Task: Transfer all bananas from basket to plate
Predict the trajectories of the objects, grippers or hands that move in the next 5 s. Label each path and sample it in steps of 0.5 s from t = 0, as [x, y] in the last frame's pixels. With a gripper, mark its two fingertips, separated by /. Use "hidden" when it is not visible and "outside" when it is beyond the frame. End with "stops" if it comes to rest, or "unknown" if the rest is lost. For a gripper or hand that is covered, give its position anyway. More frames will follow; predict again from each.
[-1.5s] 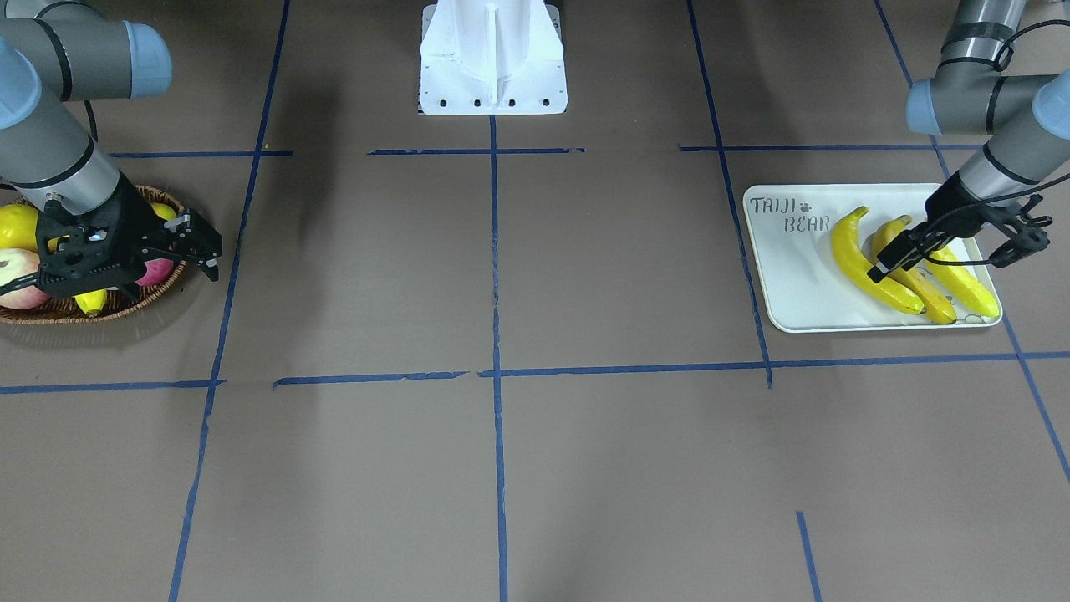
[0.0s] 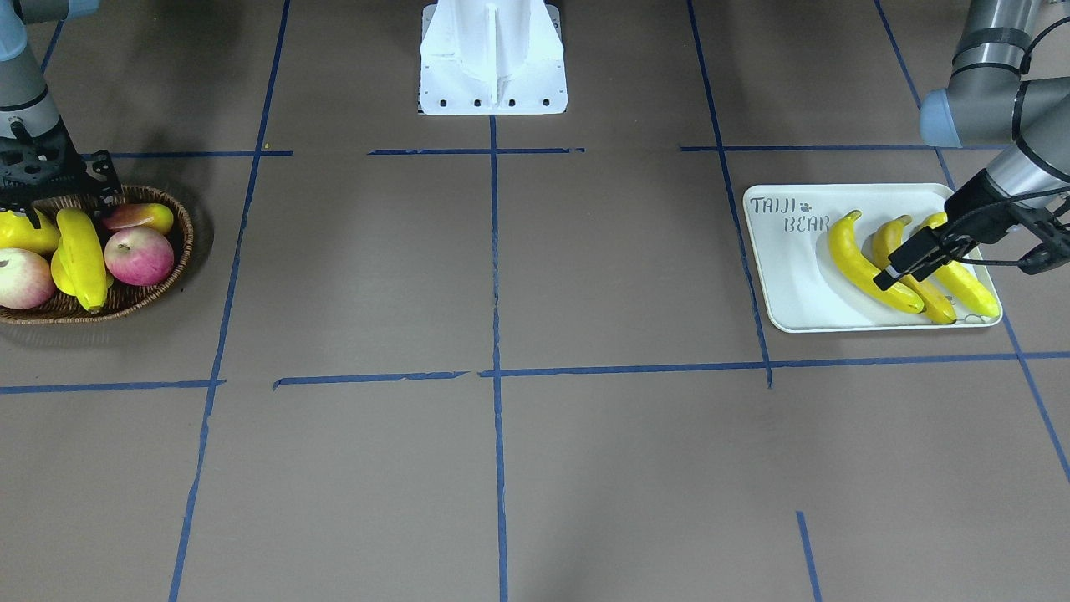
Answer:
yellow banana: [80, 259] [83, 256] [96, 253] [111, 251] [126, 248] [201, 252] [293, 258] [385, 264] [445, 254] [503, 242] [520, 245]
robot's left gripper: [912, 279]/[878, 287] [913, 279]/[879, 287] [913, 279]/[879, 288] [911, 280]/[877, 288] [891, 286]/[859, 295] [844, 295]/[814, 299] [738, 289]/[702, 281] [635, 269]/[594, 245] [553, 248]/[507, 215] [520, 244]/[475, 212] [503, 245]/[481, 230]
robot's right gripper: [103, 215]/[41, 225] [91, 218]/[53, 226] [81, 216]/[51, 223] [75, 204]/[45, 211] [122, 199]/[93, 210] [204, 209]/[177, 221] [333, 207]/[309, 220] [447, 214]/[425, 228] [498, 197]/[476, 213] [515, 185]/[493, 201] [517, 180]/[495, 196]

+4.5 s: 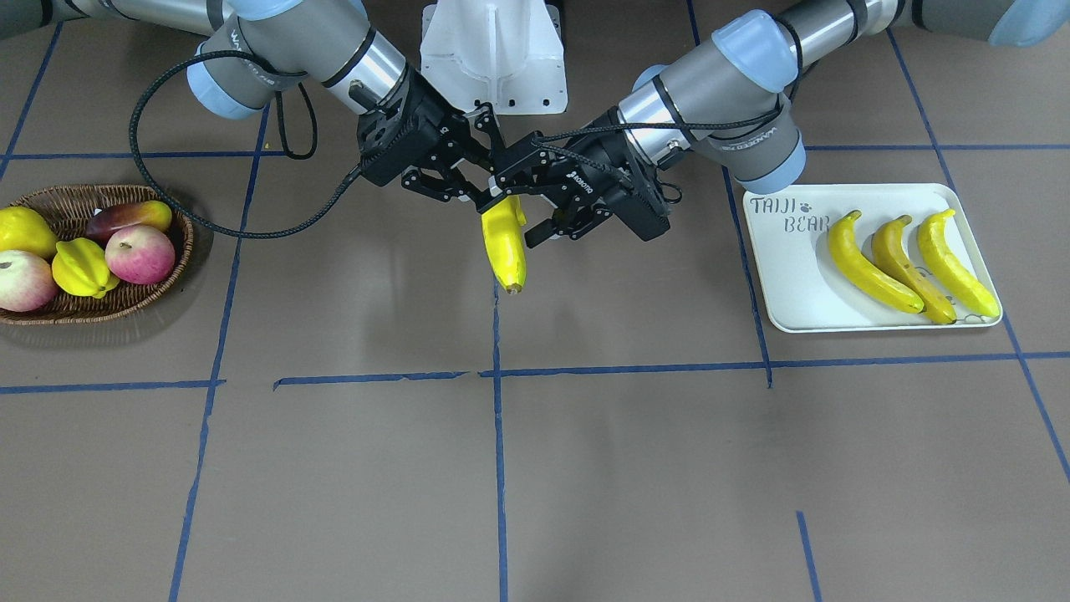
yellow banana: [503, 242] [520, 245] [537, 247] [568, 249] [666, 248] [765, 247] [827, 250] [832, 262] [836, 274] stops
robot's left gripper: [520, 244]/[475, 212] [503, 245]/[481, 230] [506, 249]/[488, 237] [564, 270]/[547, 261] [716, 289]/[702, 291] [803, 274]/[790, 286] [847, 265]/[834, 279] [856, 275]/[842, 289] [891, 266]/[849, 294] [992, 262]/[933, 278] outside/[1053, 250]
robot's right gripper: [515, 185]/[493, 201] [517, 180]/[495, 196] [522, 169]/[486, 197] [488, 168]/[433, 210] [426, 222]/[370, 255] [368, 269]/[306, 289] [330, 280]/[266, 299] [328, 282]/[264, 300] [298, 297]/[230, 312] [181, 297]/[102, 315] [14, 274]/outside

